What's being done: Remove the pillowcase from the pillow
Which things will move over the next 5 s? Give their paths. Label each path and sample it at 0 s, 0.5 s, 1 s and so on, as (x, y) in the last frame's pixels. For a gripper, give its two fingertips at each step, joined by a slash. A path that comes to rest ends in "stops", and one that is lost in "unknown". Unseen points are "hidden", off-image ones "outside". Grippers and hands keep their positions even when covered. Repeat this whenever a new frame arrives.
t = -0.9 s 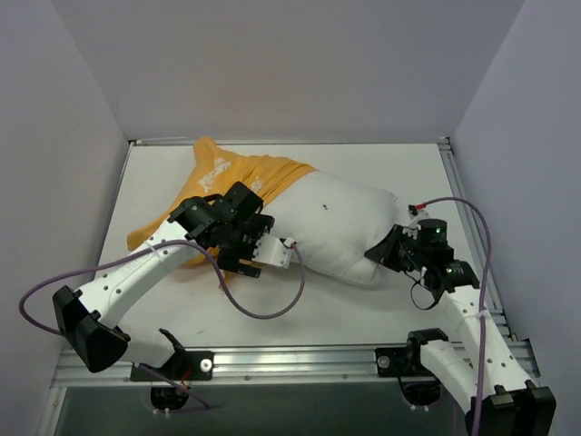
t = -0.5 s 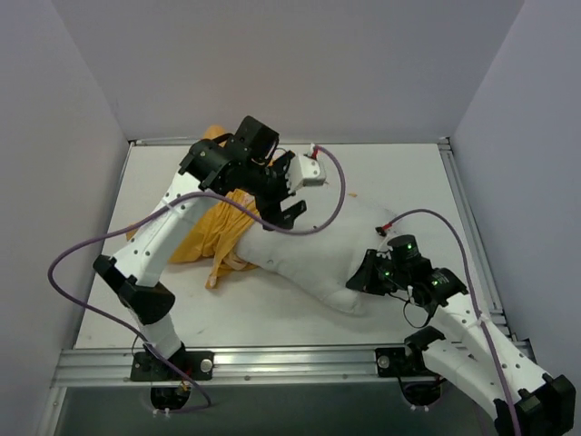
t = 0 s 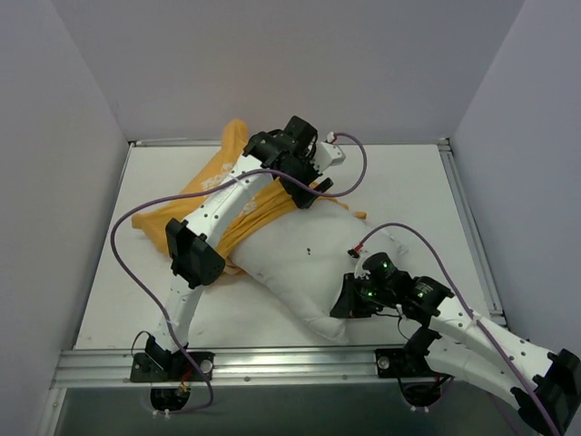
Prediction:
orange pillowcase: (222, 202) (222, 202) (221, 204) (218, 207) (211, 210) (201, 208) (223, 227) (233, 227) (233, 228) (232, 229) (223, 223)
white pillow: (292, 250) (292, 250) (291, 249) (293, 249) (288, 252) (279, 255) (302, 259) (318, 256) (325, 252) stops
robot's left gripper: (294, 183)/(310, 207) (296, 180)/(305, 193) (293, 183)/(293, 183) (291, 173)/(291, 173) (291, 171)/(291, 171) (270, 168)/(270, 168) (245, 167)/(245, 167) (231, 143)/(256, 158) (180, 189)/(202, 206) (171, 237)/(171, 237) (121, 213)/(121, 213)
robot's right gripper: (331, 316)/(331, 316) (329, 316)/(330, 316) (320, 267)/(348, 263) (338, 187)/(364, 186) (297, 210)/(316, 204) (296, 218)/(297, 217) (339, 225)/(340, 225) (342, 219)/(343, 218) (341, 209)/(342, 208) (342, 209)/(343, 209) (347, 207)/(349, 207)

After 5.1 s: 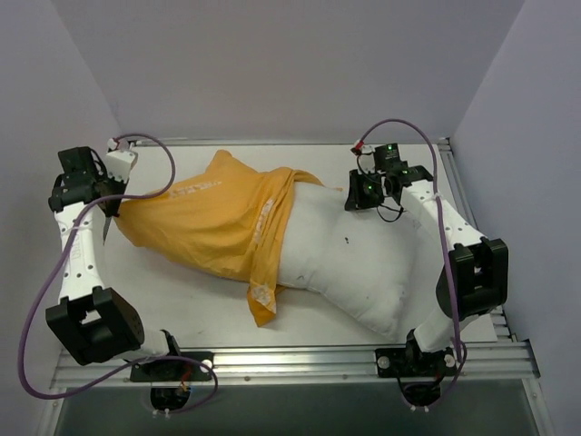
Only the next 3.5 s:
orange pillowcase: (220, 221) (209, 206) (178, 187) (153, 171) (133, 218) (152, 224) (163, 232) (162, 233)
white pillow: (326, 249) (328, 247) (355, 238) (367, 233) (372, 231) stops
robot's left gripper: (111, 208)/(111, 208) (68, 164)/(68, 164) outside outside outside (155, 151)/(163, 153) (156, 175)/(187, 183) (116, 242)/(151, 246)
robot's right gripper: (347, 207)/(349, 207) (351, 201)/(353, 201) (389, 202)/(391, 202) (420, 207)/(422, 207) (425, 208)/(426, 208) (414, 202)/(423, 204) (408, 191)/(440, 199) (415, 192)/(448, 202)

